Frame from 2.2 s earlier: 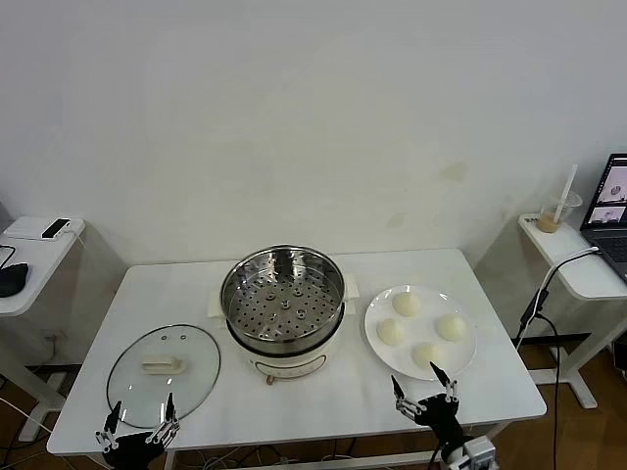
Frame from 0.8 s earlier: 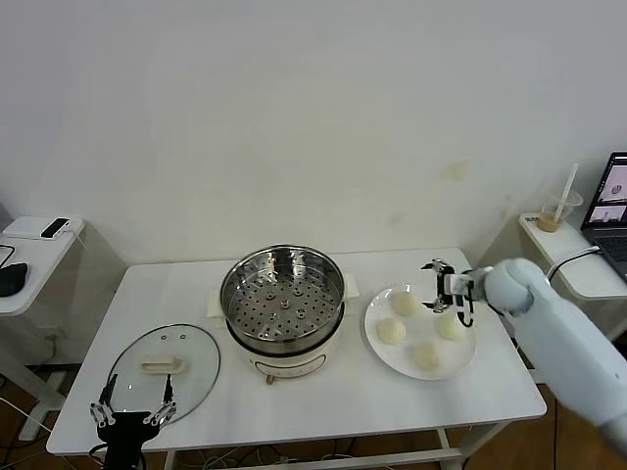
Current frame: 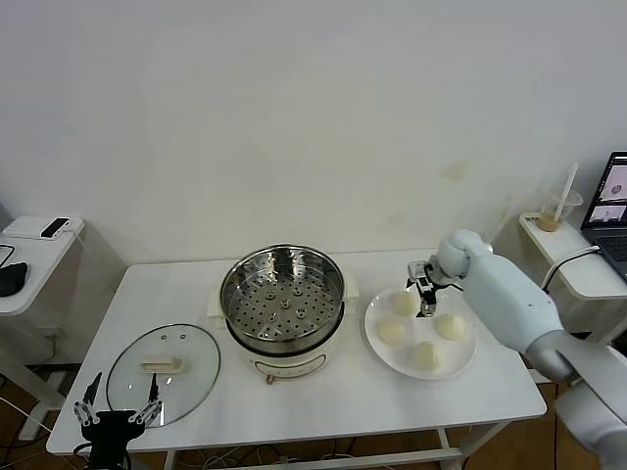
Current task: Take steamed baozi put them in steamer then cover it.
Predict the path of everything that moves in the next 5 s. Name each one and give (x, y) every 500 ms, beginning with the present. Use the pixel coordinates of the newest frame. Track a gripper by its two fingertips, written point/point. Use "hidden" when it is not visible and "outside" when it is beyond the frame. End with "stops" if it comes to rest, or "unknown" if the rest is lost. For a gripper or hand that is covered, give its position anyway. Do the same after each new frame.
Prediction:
white baozi: (407, 304) (407, 304) (409, 293) (412, 282) (386, 272) (334, 261) (292, 261) (278, 275) stops
robot's left gripper: (100, 376)/(154, 375) (99, 375)/(152, 374) (98, 375)/(151, 375) (105, 375)/(157, 375) (108, 376)/(160, 377) (104, 377)/(156, 377) (91, 380)/(145, 379) (83, 379)/(138, 377) (81, 377)/(137, 375) (82, 375)/(137, 373) (87, 365)/(142, 366)
robot's right gripper: (406, 290)/(413, 319) (404, 291)/(410, 317) (408, 296)/(412, 314) (412, 274)/(417, 293) (383, 234)/(390, 255) (312, 235)/(324, 255) (275, 261)/(292, 276) (266, 270)/(286, 280) (269, 271)/(292, 281) (275, 252)/(305, 272) (337, 241)/(357, 274)

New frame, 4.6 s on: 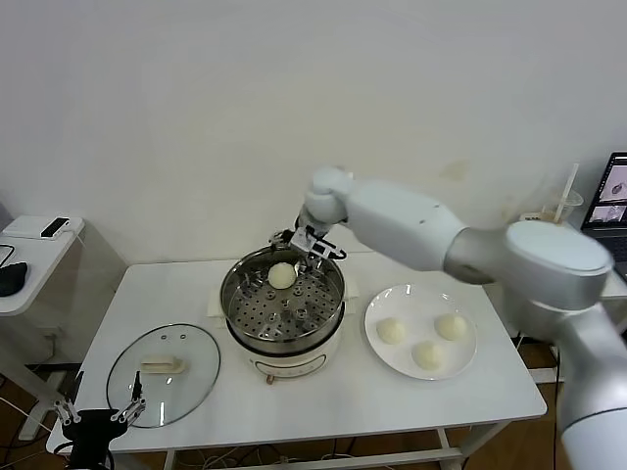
white baozi: (391, 331) (391, 331) (391, 331) (391, 331) (391, 331) (391, 331) (390, 329) (395, 318) (387, 282) (339, 264) (279, 271)
robot's left gripper: (83, 373)/(138, 372) (88, 363)/(142, 364) (87, 358)/(141, 359) (82, 359)/(137, 360) (80, 358)/(135, 359) (78, 358)/(133, 358) (77, 358)/(132, 358) (79, 356)/(134, 356) (82, 349)/(137, 351) (84, 349)/(139, 350) (77, 347)/(133, 348)
robot's right gripper: (286, 244)/(313, 268) (361, 248)/(378, 282) (405, 288)/(417, 322) (397, 308)/(407, 341) (391, 312)/(400, 344) (389, 314)/(397, 344) (389, 319)/(395, 342) (396, 307)/(402, 329) (388, 259)/(394, 283) (320, 240)/(325, 267) (272, 267)/(275, 293)

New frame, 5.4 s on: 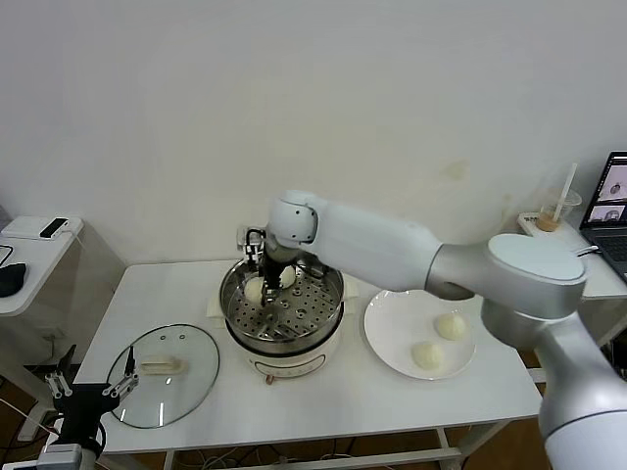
white baozi: (427, 355) (427, 355) (427, 355) (427, 355) (427, 355) (427, 355) (427, 355) (428, 355) (431, 353) (430, 326) (403, 279)
robot's left gripper: (75, 346)/(131, 347) (74, 345)/(130, 346) (72, 343)/(129, 344) (80, 342)/(136, 343) (88, 345)/(143, 347) (89, 345)/(143, 347) (84, 348)/(139, 350) (84, 347)/(139, 349) (84, 347)/(139, 348) (83, 344)/(138, 346) (83, 342)/(138, 344)
robot's right gripper: (259, 283)/(260, 309) (256, 284)/(256, 315) (275, 260)/(281, 294) (353, 250)/(365, 285) (429, 296)/(442, 331) (438, 329)/(452, 363) (424, 337)/(436, 370) (424, 344)/(434, 371) (428, 344)/(435, 364) (429, 315)/(436, 336) (396, 256)/(403, 278)

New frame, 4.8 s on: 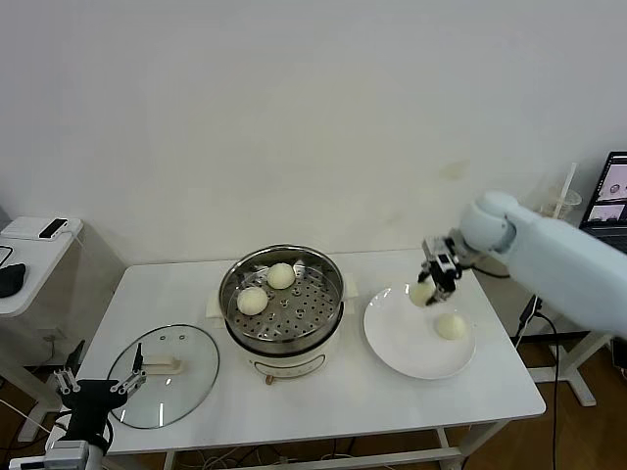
white baozi: (424, 293) (362, 252) (291, 287) (283, 314) (283, 324) stops
robot's left gripper: (84, 342)/(139, 344) (77, 342)/(134, 344) (65, 346)/(124, 346) (57, 346)/(117, 345) (56, 344)/(116, 343) (56, 342)/(116, 341) (64, 338)/(122, 339) (75, 335)/(131, 337) (79, 337)/(135, 339) stops
robot's right gripper: (415, 274)/(421, 295) (345, 244)/(354, 266) (282, 285)/(296, 305) (273, 312)/(292, 328) (273, 320)/(296, 335) (269, 298)/(301, 321) (312, 253)/(335, 284) (415, 260)/(427, 294) (459, 297)/(467, 330) (455, 308)/(462, 340) (453, 311)/(458, 341)

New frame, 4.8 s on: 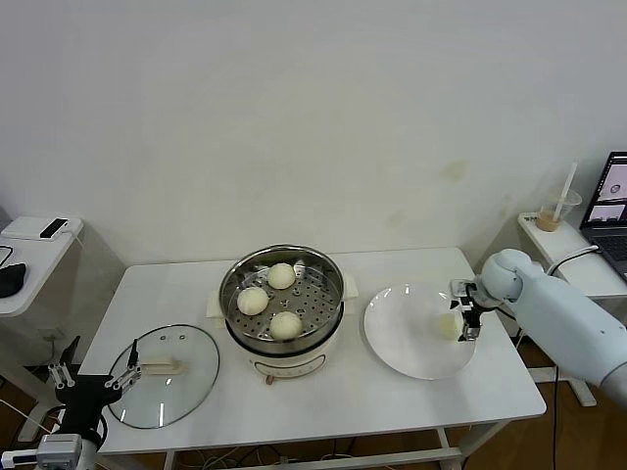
white baozi: (451, 326) (451, 324) (451, 319) (440, 298) (382, 268) (330, 251) (305, 281) (309, 295) (312, 295) stops
robot's right gripper: (454, 309)/(459, 341) (452, 313)/(455, 339) (451, 312)/(454, 332) (449, 281)/(451, 303) (394, 233)/(397, 257) (321, 242)/(324, 266) (311, 274)/(312, 297) (316, 285)/(318, 308) (315, 282)/(317, 308) (318, 264)/(318, 298) (326, 245)/(318, 281)

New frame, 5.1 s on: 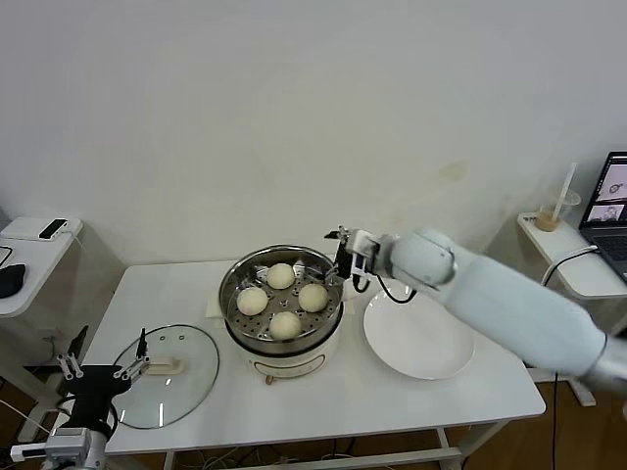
glass lid with cream handle: (164, 376) (164, 376) (164, 376) (164, 376) (164, 376) (164, 376) (161, 375) (157, 373) (154, 371) (133, 349) (113, 323)
robot's left gripper: (87, 328)/(142, 330) (97, 334)/(151, 335) (102, 347)/(146, 363) (135, 356)/(153, 382) (145, 350)/(154, 376) (149, 341)/(155, 367) (150, 328)/(155, 353) (152, 331)/(156, 346) (150, 337)/(151, 340) (129, 314)/(130, 317) (93, 287)/(95, 290)
robot's right gripper: (327, 236)/(314, 272) (369, 210)/(336, 237) (469, 261)/(428, 270) (512, 301)/(469, 302) (529, 321)/(483, 318) (536, 334)/(489, 330) (538, 345)/(491, 340) (536, 344)/(490, 340) (529, 338)/(483, 335) (527, 336)/(480, 334) (524, 334)/(477, 333)

